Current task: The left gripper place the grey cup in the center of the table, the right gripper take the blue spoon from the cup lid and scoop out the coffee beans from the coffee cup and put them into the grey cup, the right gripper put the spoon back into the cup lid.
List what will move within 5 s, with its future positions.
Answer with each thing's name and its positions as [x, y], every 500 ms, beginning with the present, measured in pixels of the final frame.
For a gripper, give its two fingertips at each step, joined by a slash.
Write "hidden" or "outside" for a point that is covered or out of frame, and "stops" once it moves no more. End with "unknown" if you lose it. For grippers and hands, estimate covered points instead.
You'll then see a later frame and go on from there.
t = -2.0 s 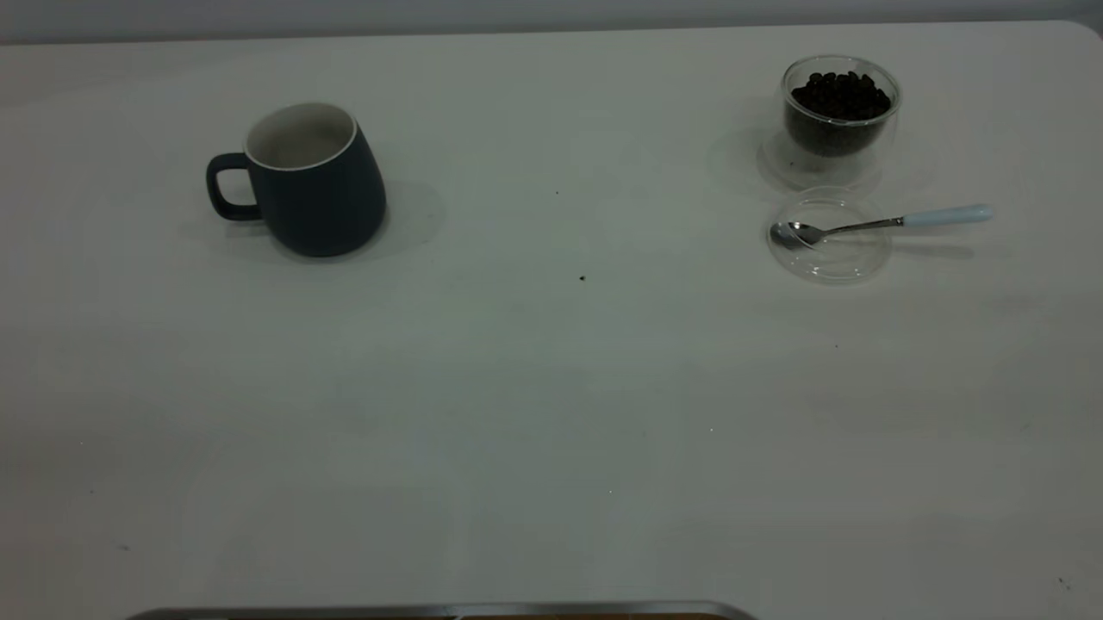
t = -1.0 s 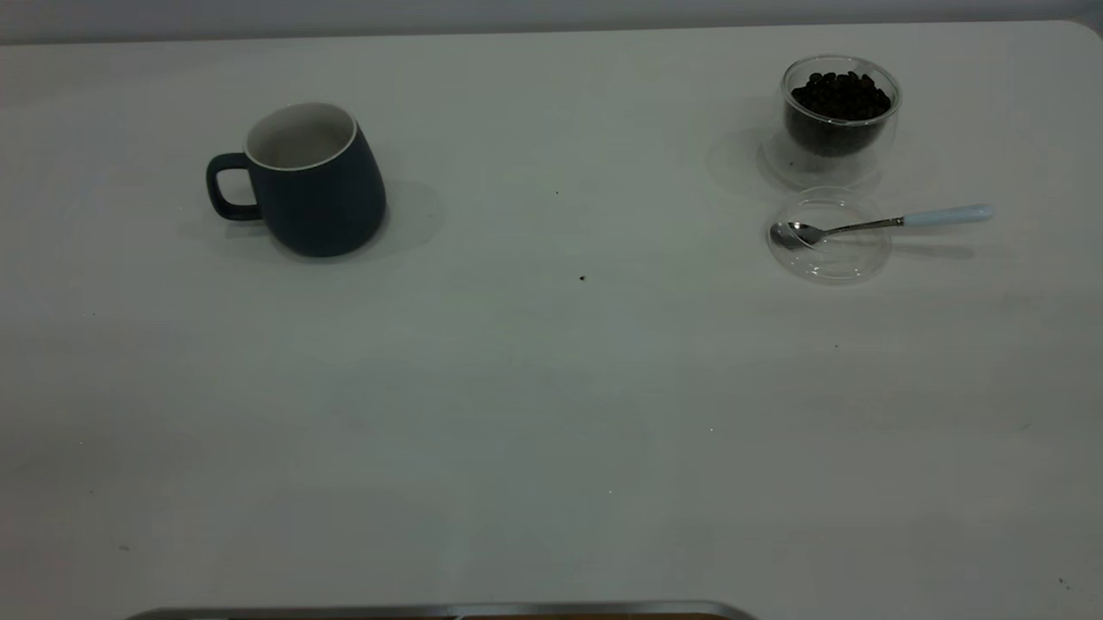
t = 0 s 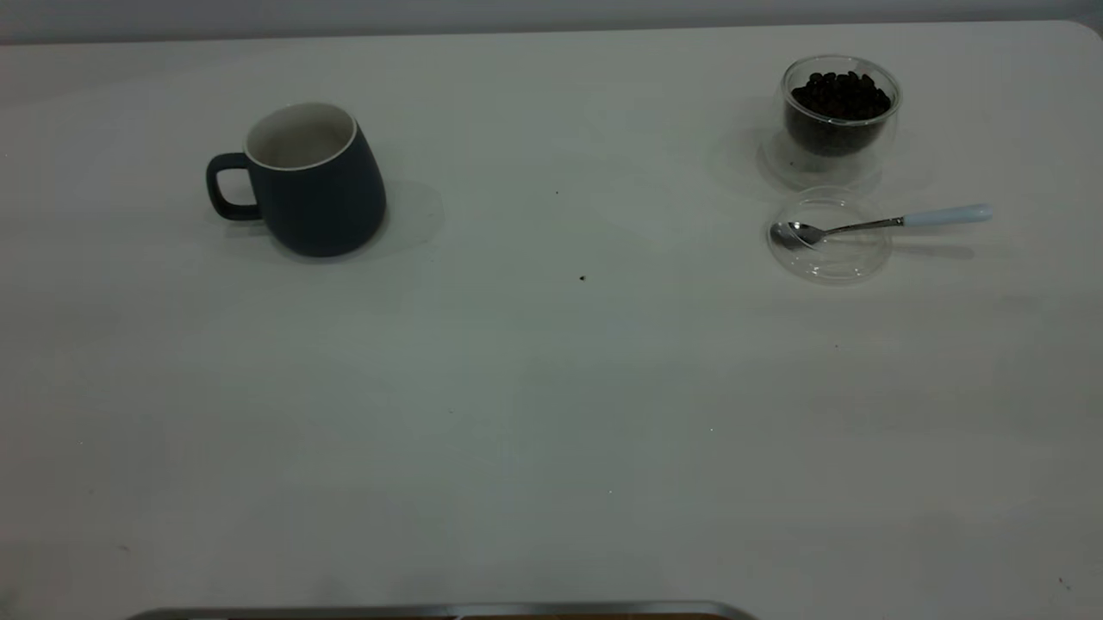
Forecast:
dark grey mug: [307, 179] [307, 179] [307, 179] [307, 179] [307, 177] [376, 191] [458, 196] [518, 200] stops
robot's left gripper: outside outside [33, 71]/[73, 110] [188, 97]/[190, 143] [229, 132]/[213, 180] [325, 157]/[302, 206] [427, 147]/[410, 201] [465, 165]/[451, 219] [392, 75]/[382, 130] outside outside

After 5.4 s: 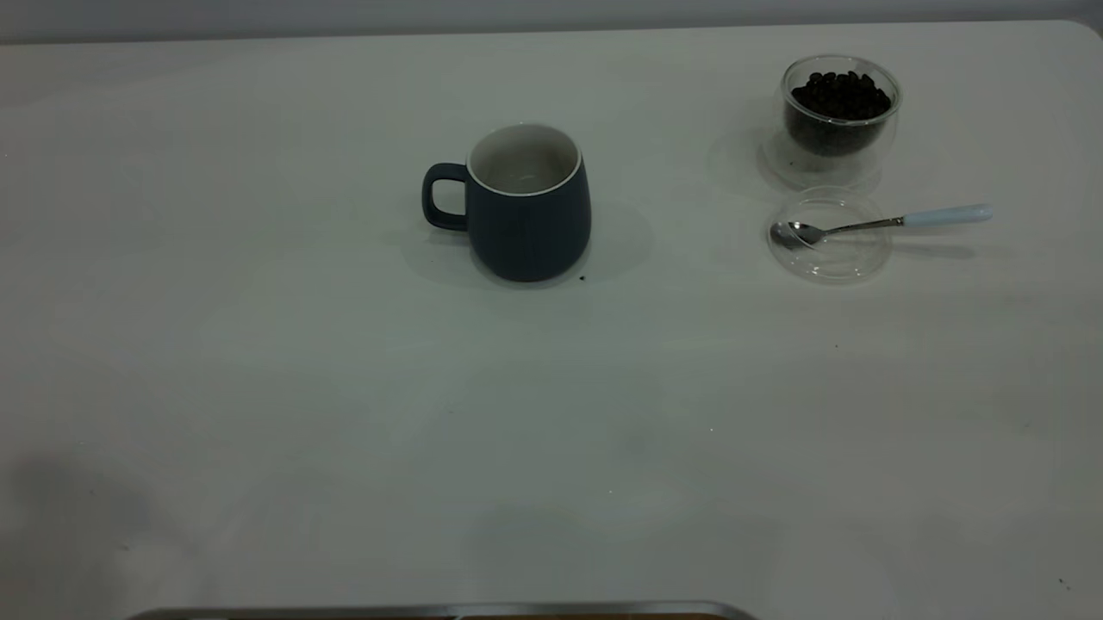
robot's right gripper: outside outside outside outside outside outside outside outside outside [1040, 127]/[1085, 158] [985, 174]/[1018, 208]

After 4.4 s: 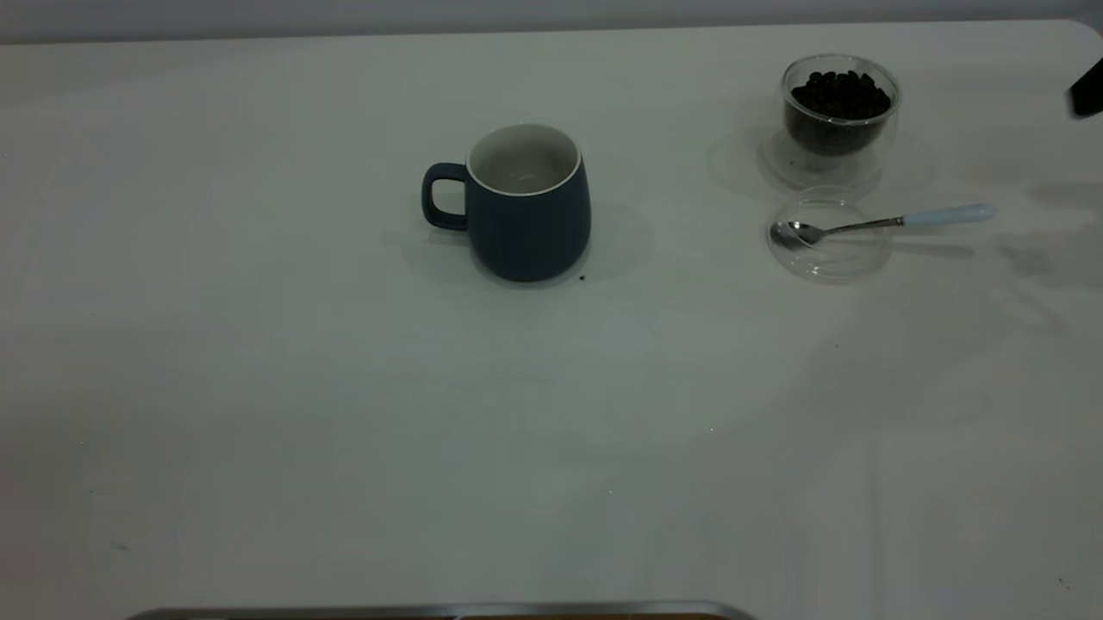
blue-handled spoon: [886, 224] [886, 224] [887, 223] [887, 222] [895, 213] [906, 198] [916, 155] [925, 97] [928, 66] [922, 75] [919, 80]
robot's right gripper: [1073, 108]/outside [992, 174]/[1026, 207] [961, 189]/[986, 229] [920, 196]/[944, 236] [917, 204]/[933, 232] [932, 194]/[935, 202] [1022, 61]/[1025, 68] [998, 3]/[1003, 9] [953, 66]/[957, 71] [964, 74]/[969, 82] [963, 62]/[967, 71]

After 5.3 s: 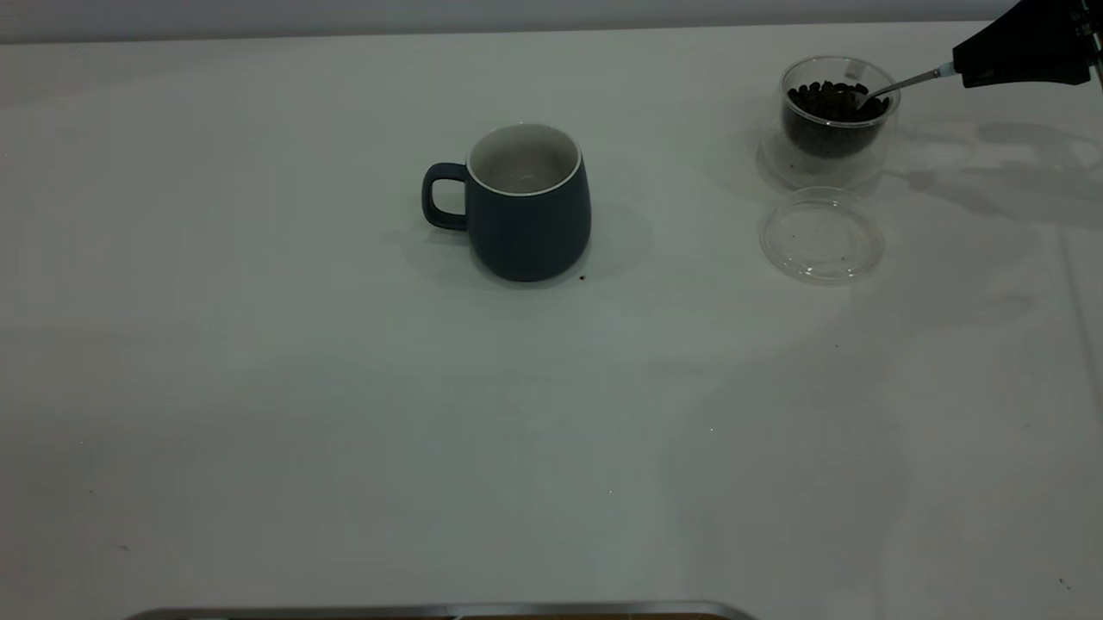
blue-handled spoon: [920, 77] [926, 60] [946, 48] [941, 43] [935, 82] [924, 79] [946, 63] [935, 46] [886, 10] [775, 25] [675, 50]
spoonful of coffee beans: [838, 103] [838, 103] [838, 103] [838, 103] [834, 104] [832, 97] [848, 81] [837, 64] [788, 29] [680, 51] [584, 83]
robot's right gripper: [964, 63]/[968, 71] [972, 46]/[975, 55] [989, 38]/[992, 48] [987, 31]/[989, 41] [973, 73]/[977, 82] [961, 63]/[964, 73] [1001, 51]/[1003, 62] [1000, 43]/[1003, 54] outside/[941, 5] [817, 6]/[821, 17] [727, 27]/[731, 37]

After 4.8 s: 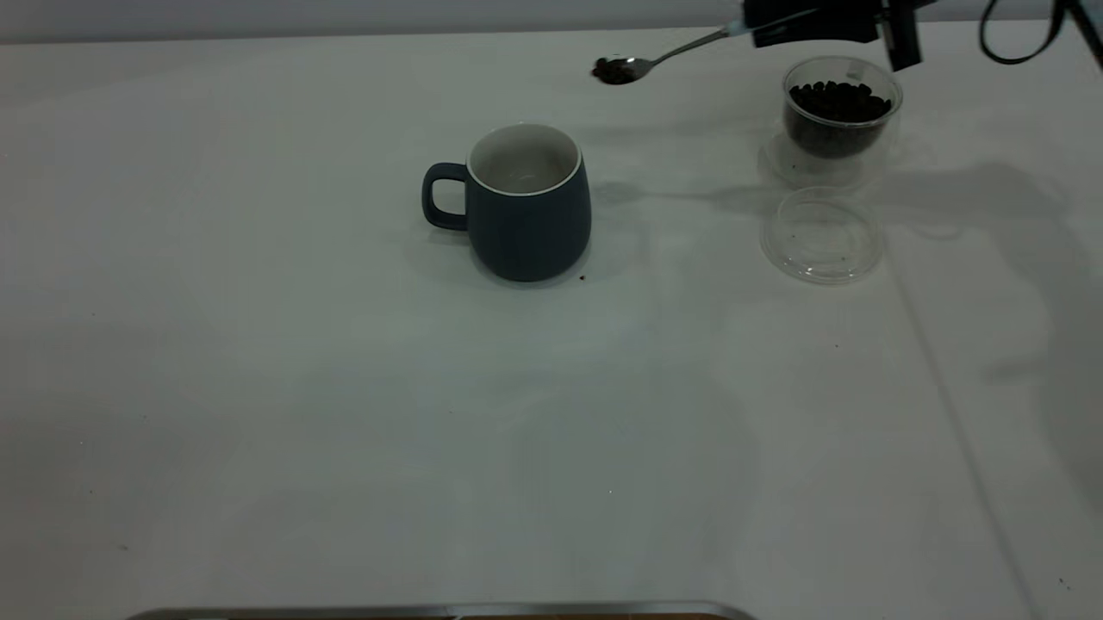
blue-handled spoon: [703, 40] [635, 66] [622, 85] [620, 77] [726, 45] [865, 105] [886, 181] [858, 203] [849, 216] [854, 224] [864, 231]
clear cup lid: [822, 236] [822, 236] [822, 236] [822, 236] [822, 236] [822, 236] [816, 234] [806, 232] [795, 230] [800, 231] [809, 234]
spoonful of coffee beans: [612, 71] [544, 101] [536, 127] hidden hidden hidden hidden hidden hidden hidden hidden
robot's right gripper: [758, 19]/[763, 29] [690, 45]/[695, 55] [674, 69]/[678, 76] [660, 59]/[664, 61] outside [962, 93]/[968, 97] [929, 186]/[936, 190] [900, 199]/[906, 205] [889, 217]/[898, 227] [912, 209]/[946, 229] outside

